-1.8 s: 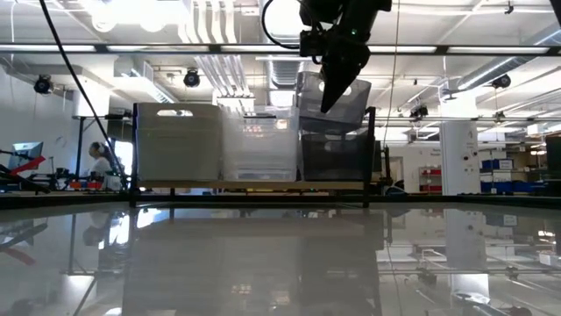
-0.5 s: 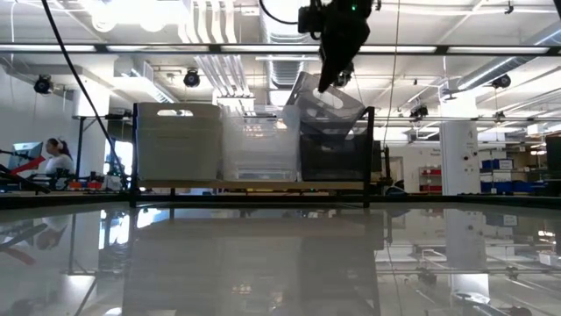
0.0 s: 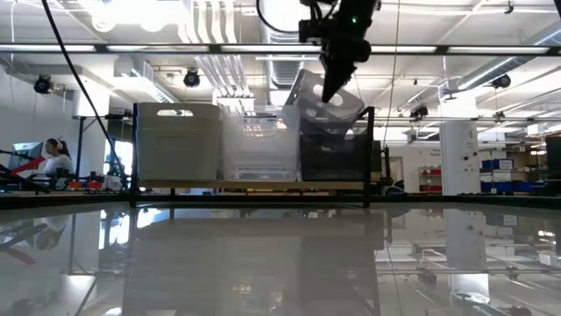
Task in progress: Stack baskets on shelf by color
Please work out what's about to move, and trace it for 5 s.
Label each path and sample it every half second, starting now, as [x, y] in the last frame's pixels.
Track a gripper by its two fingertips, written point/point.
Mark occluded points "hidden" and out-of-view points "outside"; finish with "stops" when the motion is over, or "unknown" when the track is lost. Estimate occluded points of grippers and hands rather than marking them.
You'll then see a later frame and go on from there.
smoky grey translucent basket: [326, 105] [320, 44] [414, 133] [415, 150] [417, 167] [417, 174] stops
dark grey translucent basket: [334, 155] [334, 154] [334, 154] [334, 154] [334, 154] [334, 154] [334, 154] [333, 154] [335, 154] [320, 154] [320, 154]
clear plastic baskets: [260, 144] [260, 144] [260, 144] [260, 144] [260, 144] [260, 144] [260, 144] [260, 144] [260, 144] [247, 144] [247, 144]
beige plastic baskets: [179, 142] [179, 142] [179, 142] [179, 142] [179, 142] [179, 142] [179, 142] [179, 142] [179, 142] [166, 142] [166, 142]
wooden shelf with black frame: [252, 169] [252, 169] [252, 169] [252, 169] [252, 169] [252, 169] [252, 169] [252, 169] [252, 169] [238, 169] [238, 169]
right gripper: [324, 103]/[327, 99] [337, 32]/[340, 28] [458, 110]/[454, 102] [433, 107]/[433, 102] [408, 105]/[412, 102] [387, 125]/[392, 125] [372, 153]/[376, 155] [368, 153]/[373, 154] [386, 139]/[390, 140] [358, 151]/[362, 153] [382, 136]/[387, 138]

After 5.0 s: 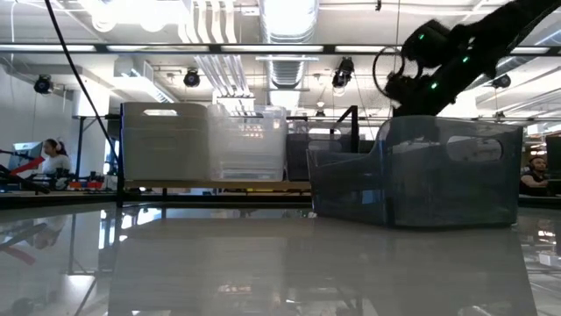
smoky grey translucent basket: [417, 174] [417, 174] [411, 151] [406, 128] [351, 47] [311, 52] [310, 92] [313, 99] [319, 103] [321, 108] [322, 115]
left gripper: outside outside outside outside outside outside outside [270, 93]/[263, 97] [275, 113]/[268, 115] [278, 111]/[271, 113] [278, 110]/[271, 112]
right gripper: [382, 136]/[387, 138] [431, 57]/[435, 53] [446, 89]/[446, 83] [461, 121]/[457, 113] outside [305, 83]/[309, 81] [308, 90]/[312, 88] [313, 100]/[317, 97] [314, 101]/[319, 99] [321, 99]/[325, 96] [327, 99]/[330, 96]

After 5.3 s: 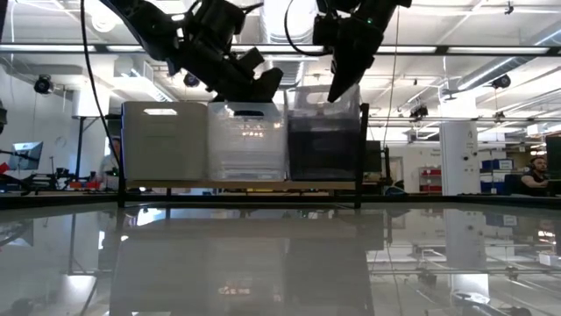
smoky grey translucent basket: [323, 120] [323, 120] [323, 124] [324, 134] [325, 136] [326, 139] [327, 140] [327, 140] [327, 140] [325, 140] [314, 140]
left gripper: [274, 113]/[267, 116] [269, 79]/[262, 83] [251, 39]/[244, 47] [249, 61]/[242, 67] [250, 56]/[244, 62] [251, 51]/[245, 58] [249, 46]/[243, 54] [231, 42]/[225, 50] [217, 37]/[212, 45] stops
right gripper: [330, 102]/[333, 99] [330, 94]/[335, 91] [327, 89]/[338, 86] [323, 84]/[338, 86] [322, 98]/[335, 100] [320, 112]/[332, 113] [328, 122]/[338, 122] [370, 116]/[377, 116] [396, 119]/[401, 118] [367, 144]/[372, 145] [380, 132]/[384, 135]

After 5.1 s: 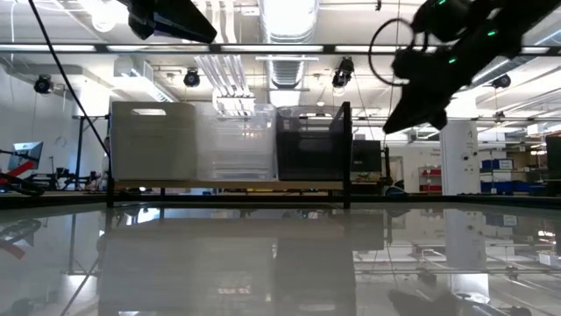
beige plastic baskets: [154, 141] [154, 141] [155, 142] [155, 142] [155, 142] [155, 142] [155, 142] [157, 143] [165, 144] stops
left gripper: [216, 33]/[210, 43] [195, 45]/[190, 53] [178, 122]/[174, 127] [185, 89]/[180, 92] [153, 54]/[150, 61] [139, 61]/[136, 67] [138, 59]/[135, 65] [148, 57]/[145, 62] [154, 68]/[152, 74] [153, 80]/[151, 85] [152, 88]/[150, 94]
right gripper: [383, 130]/[387, 133] [436, 76]/[439, 81] [432, 82]/[436, 87] [441, 75]/[444, 80] [451, 74]/[454, 78] [461, 54]/[463, 59] [458, 62]/[461, 67] [450, 70]/[451, 74] [449, 71]/[450, 75] [443, 73]/[445, 78] [440, 75]/[442, 79]

